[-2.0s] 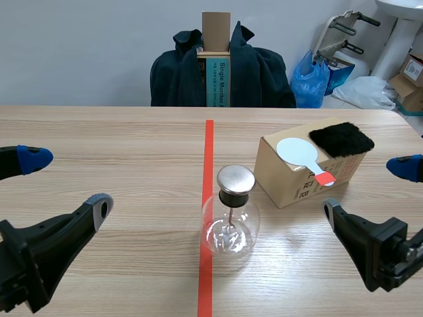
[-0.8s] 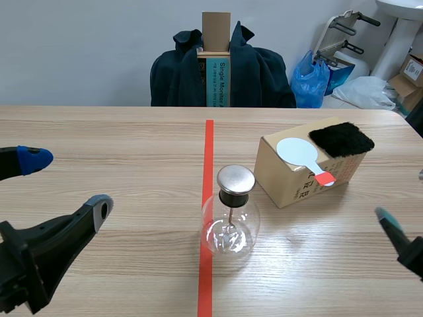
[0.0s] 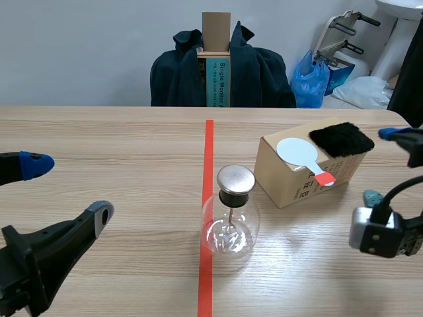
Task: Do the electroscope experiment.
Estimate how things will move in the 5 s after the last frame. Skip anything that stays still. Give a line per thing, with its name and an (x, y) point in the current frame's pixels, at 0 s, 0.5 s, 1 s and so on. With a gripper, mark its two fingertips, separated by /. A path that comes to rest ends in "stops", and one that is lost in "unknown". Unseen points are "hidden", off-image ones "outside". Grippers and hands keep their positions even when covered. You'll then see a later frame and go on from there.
white plastic paddle with red-taped handle: (303, 158) (303, 158) (303, 158) (303, 158) (303, 158) (327, 132) (351, 105) (383, 65) (402, 38) (421, 0) (403, 0)
robot's left gripper: (53, 168)/(106, 203) (53, 168)/(106, 203) (53, 168)/(106, 203) (53, 168)/(106, 203) (53, 168)/(106, 203) (53, 168)/(106, 203) (60, 179)/(100, 207) (76, 184)/(76, 184) (111, 215)/(111, 215) (181, 234)/(181, 234) (178, 234)/(178, 234)
robot's right gripper: (370, 187)/(390, 130) (331, 202)/(337, 154) (317, 198)/(323, 151) (317, 198)/(323, 151) (322, 181)/(326, 158) (324, 170)/(324, 169) (362, 134)/(362, 133) (422, 80)/outside outside outside outside

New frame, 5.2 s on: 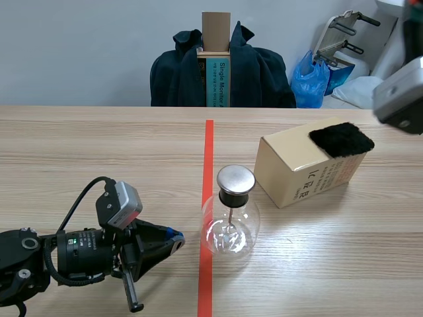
white plastic paddle with red-taped handle: (397, 0) (281, 120) (276, 142) (260, 156) (248, 166) (239, 174) (254, 160) (257, 165) (259, 170) (260, 175) (253, 182)
robot's left gripper: (180, 239)/(180, 239) (187, 239)/(187, 239) (193, 251)/(193, 251) (191, 245)/(191, 245) (189, 240)/(189, 240) stops
robot's right gripper: outside (308, 137)/(309, 136) (302, 163)/(302, 162) (293, 172)/(293, 171) (279, 187)/(279, 186) (275, 192)/(276, 191) (285, 179)/(285, 179) (311, 171)/(312, 171) (313, 173)/(314, 172) (290, 196)/(290, 195) (285, 204)/(285, 203)

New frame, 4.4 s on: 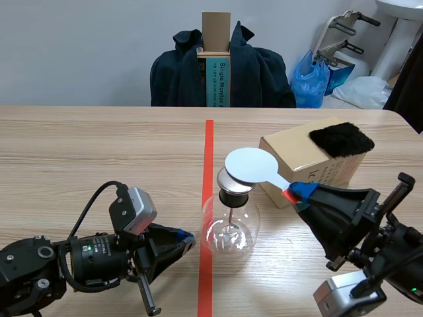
white plastic paddle with red-taped handle: (261, 174) (254, 180) (248, 187) (280, 160) (341, 127) hidden hidden hidden hidden (354, 97) (347, 122)
robot's left gripper: (192, 240)/(192, 240) (192, 240)/(192, 240) (192, 240)/(192, 240) (192, 240)/(192, 240) (192, 240)/(192, 240) (192, 240)/(192, 240) (186, 233)/(188, 237) (81, 151)/(95, 198) (42, 176)/(44, 225) (32, 181)/(44, 225) (32, 196)/(55, 239)
robot's right gripper: (294, 191)/(294, 190) (285, 204)/(285, 203) (285, 204)/(285, 203) (311, 175)/(312, 174) (366, 143)/(367, 142) outside outside outside outside (389, 101)/(390, 100) (360, 135)/(361, 134)

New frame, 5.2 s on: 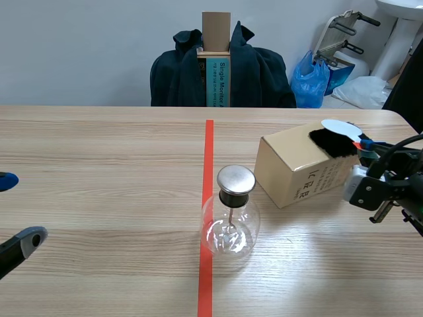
white plastic paddle with red-taped handle: (346, 133) (353, 140) (346, 144) (352, 145) (363, 145) (356, 146) (344, 147) (349, 145) (354, 140) (371, 100) (413, 5)
robot's left gripper: (17, 186)/(42, 229) (3, 206)/(32, 253) outside/(10, 277) outside/(13, 283) outside/(11, 280) outside/(11, 281) outside/(11, 281) outside/(13, 286) outside/(12, 286) outside/(12, 286) (2, 226)/(18, 285)
robot's right gripper: (363, 142)/(364, 141) (369, 158)/(369, 157) (358, 163)/(358, 162) (359, 166)/(359, 165) (372, 163)/(373, 162) (358, 167)/(358, 166) (363, 169)/(364, 168) (366, 169)/(366, 168) (363, 161)/(364, 160) (387, 119)/(387, 119) outside

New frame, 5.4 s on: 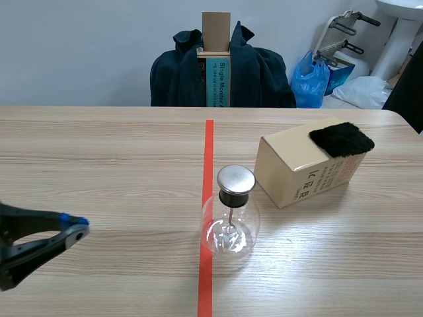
white plastic paddle with red-taped handle: hidden hidden hidden (274, 89) (278, 128) (272, 152) (258, 161) (249, 168) (244, 173) (268, 157) (280, 150)
robot's left gripper: (83, 229)/(83, 229) (161, 227)/(161, 227) (186, 243)/(186, 243) (188, 238)/(188, 238) stops
robot's right gripper: outside outside outside (301, 84)/(302, 83) (301, 151)/(302, 150) (303, 175)/(303, 174) (291, 176)/(292, 175) (278, 187)/(278, 186) (275, 194)/(275, 193) (297, 174)/(298, 173) (313, 165)/(313, 164)

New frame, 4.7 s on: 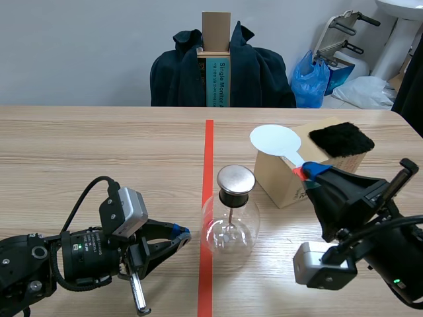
white plastic paddle with red-taped handle: (282, 148) (278, 151) (247, 174) (237, 182) (268, 160) (291, 147) (271, 158) (252, 168) (252, 168) (252, 168) (257, 165)
robot's right gripper: (308, 168)/(308, 167) (303, 170)/(304, 169) (277, 192)/(277, 191) (269, 202)/(270, 201) (290, 180)/(290, 180) (318, 164)/(319, 163) (293, 178)/(293, 177) (282, 188)/(282, 187) stops

